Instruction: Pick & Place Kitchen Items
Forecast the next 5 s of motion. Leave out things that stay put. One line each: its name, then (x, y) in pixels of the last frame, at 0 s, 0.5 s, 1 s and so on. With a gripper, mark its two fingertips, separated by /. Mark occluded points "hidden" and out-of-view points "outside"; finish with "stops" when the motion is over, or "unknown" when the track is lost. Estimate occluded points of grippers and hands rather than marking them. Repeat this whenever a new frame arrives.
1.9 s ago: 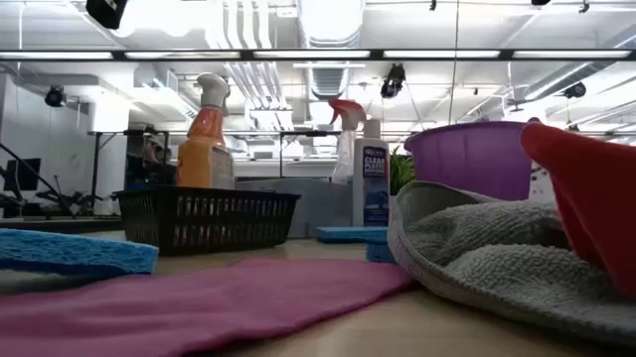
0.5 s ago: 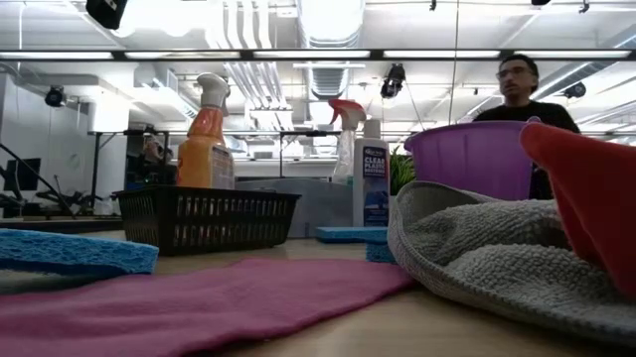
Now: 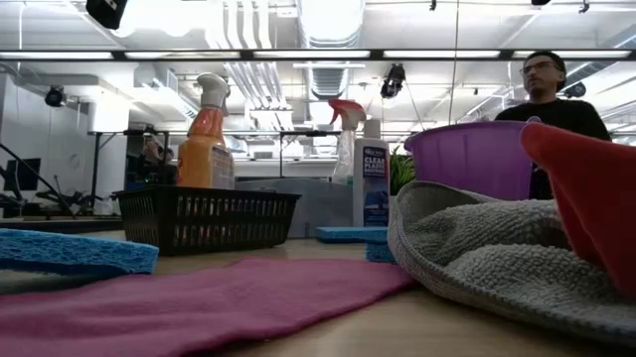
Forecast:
robot's left gripper: outside outside outside (158, 10)/(157, 8) (182, 47)/(172, 28) (190, 44)/(183, 23) (205, 56)/(200, 37) stops
robot's right gripper: outside outside outside outside/(450, 11) (411, 28)/(403, 52) (361, 45)/(354, 55) (357, 79)/(354, 78) (349, 68)/(345, 71) (349, 92)/(346, 92) (347, 112)/(343, 111) (350, 116)/(347, 115)

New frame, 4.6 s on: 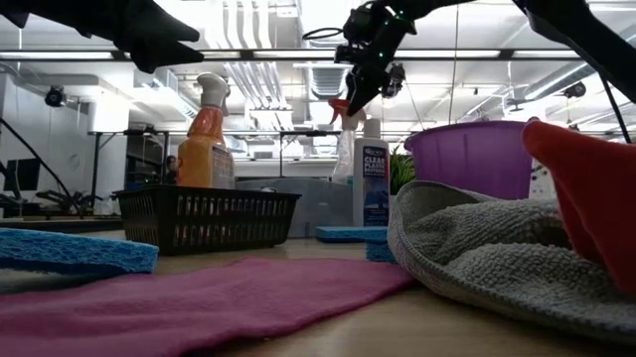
clear Windex spray bottle with red trigger: (347, 171) (347, 158) (348, 145) (349, 133) (341, 132) (333, 131) (328, 136) (335, 162) (331, 166) stops
robot's right gripper: (347, 115)/(343, 114) (350, 116)/(348, 115) (354, 112)/(352, 112) (360, 77)/(358, 76) (349, 47)/(347, 47) (340, 45)/(341, 48) (342, 71)/(347, 74) (342, 94)/(348, 95) (336, 103)/(347, 104) (328, 98)/(339, 99) (322, 83)/(332, 85)

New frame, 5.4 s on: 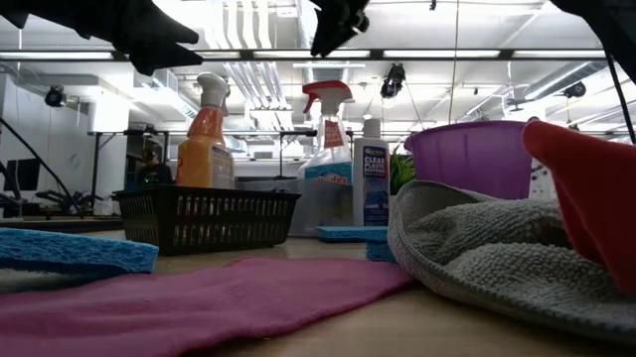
robot's left gripper: (203, 61)/(198, 42) (203, 61)/(198, 42) (203, 62)/(198, 42) (203, 61)/(198, 42) (203, 61)/(198, 41) (201, 57)/(208, 38) (181, 55)/(196, 40) (185, 74)/(204, 65) (175, 59)/(191, 51) (175, 65)/(194, 59) (198, 68)/(217, 55)
robot's right gripper: (312, 54)/(321, 55) (298, 80)/(298, 80) (294, 158)/(294, 158) (296, 169)/(296, 169) (298, 84)/(298, 84) (296, 34)/(296, 34) (281, 25)/(285, 33) outside outside outside outside

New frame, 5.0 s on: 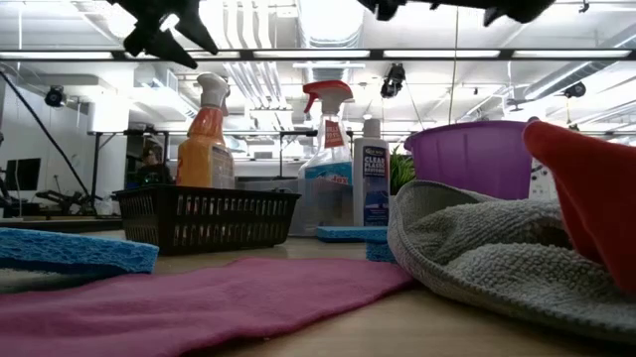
orange spray bottle: (206, 167) (206, 167) (207, 162) (215, 138) (223, 115) (235, 99) (262, 115) (289, 130) (298, 145) (303, 160) (305, 161)
robot's left gripper: (198, 68)/(217, 55) (199, 87)/(219, 78) (204, 103)/(226, 97) (209, 100)/(223, 95) (220, 80)/(226, 76) (235, 17)/(236, 13) (265, 20)/(262, 16) (292, 50)/(286, 48) (301, 69)/(295, 68) (310, 88)/(303, 89) (308, 85)/(300, 90)
robot's right gripper: outside outside outside outside/(347, 1) outside/(347, 2) outside/(347, 2) outside/(347, 3) stops

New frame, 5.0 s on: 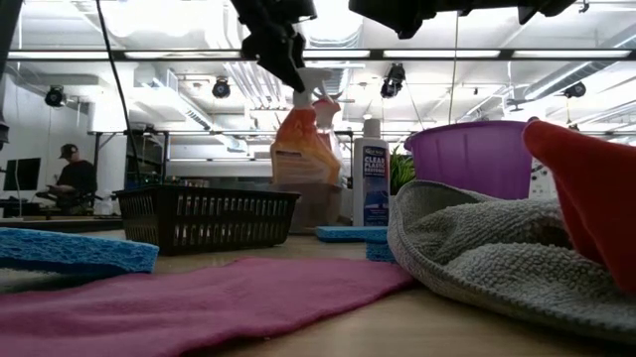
robot's left gripper: (308, 85)/(300, 90) (305, 64)/(302, 71) (286, 15)/(285, 5) (248, 34)/(250, 19) (229, 64)/(231, 51) (230, 68)/(231, 55) (228, 75)/(229, 62) (243, 112)/(246, 102) (255, 151)/(268, 152) (254, 149)/(267, 150) (263, 140)/(273, 136)
robot's right gripper: outside/(347, 7) outside/(347, 8) (344, 38)/(348, 54) (300, 87)/(310, 88) (283, 106)/(283, 106) (281, 103)/(281, 103) (270, 72)/(270, 72) (301, 93)/(301, 93) (300, 91)/(300, 91) (307, 94)/(307, 94) (307, 95)/(307, 95)

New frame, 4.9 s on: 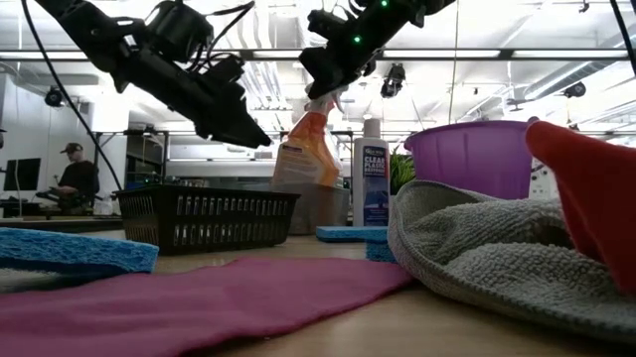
white plastic restorer bottle: (372, 179) (372, 179) (372, 179) (372, 179) (372, 179) (372, 179) (372, 179) (372, 179) (371, 179) (371, 169) (348, 129)
robot's left gripper: (260, 145)/(271, 143) (258, 117)/(265, 110) (254, 108)/(257, 101) stops
robot's right gripper: (310, 97)/(310, 97) (279, 67)/(279, 67) (337, 49)/(334, 52) (377, 88)/(362, 92) (376, 113)/(361, 119) (374, 125)/(366, 128) (382, 126)/(370, 130) (380, 131)/(368, 135) (375, 134)/(371, 135) (382, 126)/(377, 128) (364, 75)/(360, 79)

